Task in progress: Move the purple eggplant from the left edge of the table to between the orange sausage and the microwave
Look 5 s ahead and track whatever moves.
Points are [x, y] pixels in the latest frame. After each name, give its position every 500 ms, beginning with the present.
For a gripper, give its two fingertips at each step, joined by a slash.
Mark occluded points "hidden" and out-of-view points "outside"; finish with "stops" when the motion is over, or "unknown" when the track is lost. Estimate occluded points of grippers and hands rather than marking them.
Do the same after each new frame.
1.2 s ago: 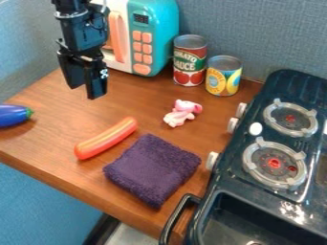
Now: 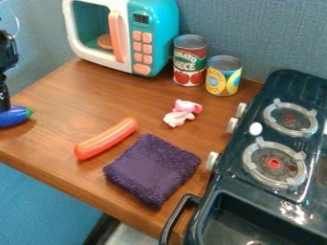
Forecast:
purple eggplant: [10, 116] [9, 116] [9, 118] [8, 120] [25, 111] [68, 95] [103, 99] [115, 103] [123, 106] stops
black robot gripper: [0, 102]/[3, 110] [0, 104]/[5, 114] [4, 110]/[13, 120] [13, 118]/[28, 129] [32, 111]/[45, 118] [72, 94]/[87, 101] [104, 98]/[120, 104] [115, 100]/[131, 107] [121, 101]/[139, 108] [120, 99]/[142, 106] [117, 97]/[139, 102]

